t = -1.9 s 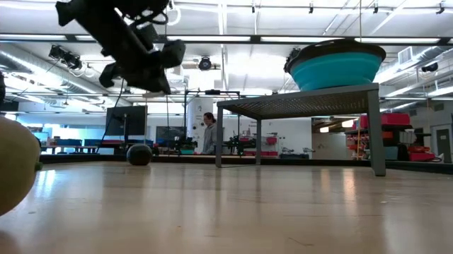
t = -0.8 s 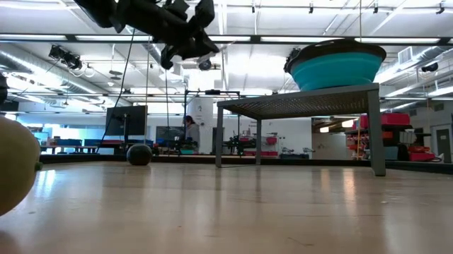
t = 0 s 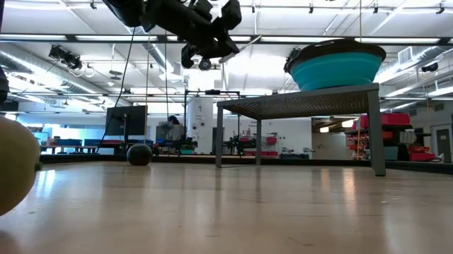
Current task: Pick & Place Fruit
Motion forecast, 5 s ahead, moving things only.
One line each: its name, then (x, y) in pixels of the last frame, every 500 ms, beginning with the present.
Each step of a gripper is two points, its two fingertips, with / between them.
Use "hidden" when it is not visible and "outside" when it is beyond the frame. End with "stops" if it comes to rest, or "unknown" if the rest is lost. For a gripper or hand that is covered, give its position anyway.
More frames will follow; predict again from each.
gray utensil: (239, 50) (243, 48) (246, 45) (248, 37) (249, 31) (247, 36) (248, 28) (252, 44) (256, 66) (256, 82) (255, 86)
robot's left gripper: (235, 53)/(239, 51) (240, 51)/(244, 49) (242, 50)/(245, 47) (245, 38)/(249, 35) (246, 32)/(249, 30) (244, 41)/(247, 38) (245, 28)/(248, 25) (254, 46)/(258, 44) (256, 71)/(259, 70) (252, 88)/(255, 86) (251, 93)/(255, 91)

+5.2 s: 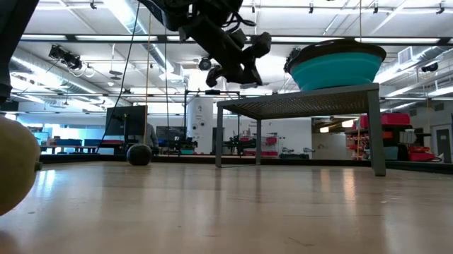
gray utensil: (256, 85) (255, 59) (259, 84) hidden hidden hidden hidden hidden hidden hidden hidden
robot's left gripper: (257, 85)/(260, 84) (253, 61)/(257, 59) (259, 85)/(263, 84) (255, 96)/(259, 95) (255, 103)/(259, 102) (252, 105)/(256, 104) (253, 105)/(257, 104) (253, 106)/(258, 104) (252, 106)/(260, 103) (251, 101)/(260, 99) (250, 99)/(258, 97)

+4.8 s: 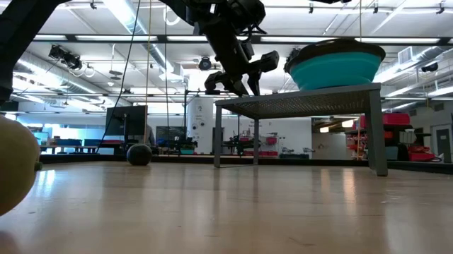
robot's left gripper: (251, 101)/(259, 99) (246, 77)/(254, 76) (233, 68)/(240, 69) (203, 74)/(210, 75) (178, 107)/(186, 107) (185, 124)/(191, 122) (124, 138)/(125, 131) (53, 127)/(51, 123) outside outside outside

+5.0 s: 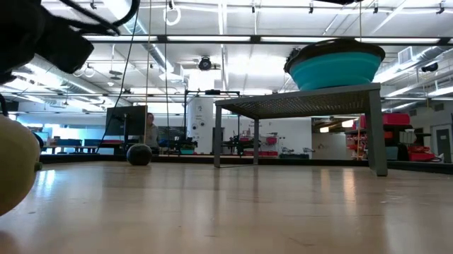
small red fruit: hidden hidden hidden hidden (172, 78) (237, 21) hidden hidden hidden hidden hidden
robot's left gripper: outside outside outside outside (137, 110)/(143, 102) (248, 21)/(254, 20) outside outside outside outside outside

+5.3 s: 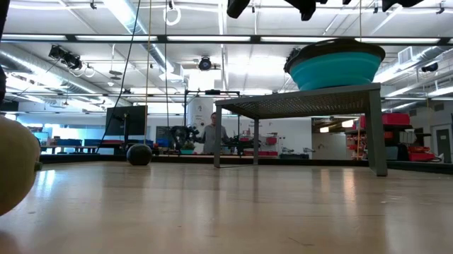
small red fruit: hidden hidden hidden (284, 7) (315, 30) hidden hidden hidden hidden hidden hidden
robot's left gripper: outside outside outside outside/(272, 2) (239, 46)/(246, 53) (209, 66)/(215, 67) (180, 91)/(193, 89) (156, 115)/(174, 112) (134, 120)/(154, 120) (135, 124)/(155, 123) (131, 125)/(155, 125)
robot's right gripper: outside outside outside (274, 3)/(276, 10) (312, 34)/(317, 36) (317, 42)/(324, 43) (310, 29)/(318, 34) (306, 24)/(310, 32) (305, 23)/(310, 30) (302, 11)/(307, 20) (297, 12)/(301, 21)

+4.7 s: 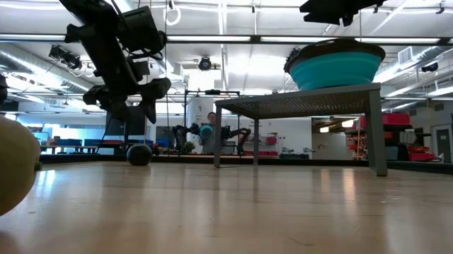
dark round fruit: (139, 155) (139, 155) (139, 155) (139, 155) (139, 155) (139, 155) (162, 119) (184, 83) (206, 45) (224, 8) hidden
robot's left gripper: (135, 124)/(155, 123) (127, 126)/(155, 128) (134, 126)/(161, 126) (135, 140)/(161, 138) (131, 157)/(157, 156) (130, 160)/(155, 161) (140, 158)/(157, 158) (171, 133)/(188, 129) (210, 33)/(221, 33) outside/(233, 1) outside
robot's right gripper: (299, 10)/(303, 19) (297, 10)/(300, 20) (298, 13)/(300, 24) outside/(298, 5) outside/(298, 9) outside/(298, 10) outside/(298, 9) outside/(298, 11) outside/(296, 8) outside/(267, 7) outside

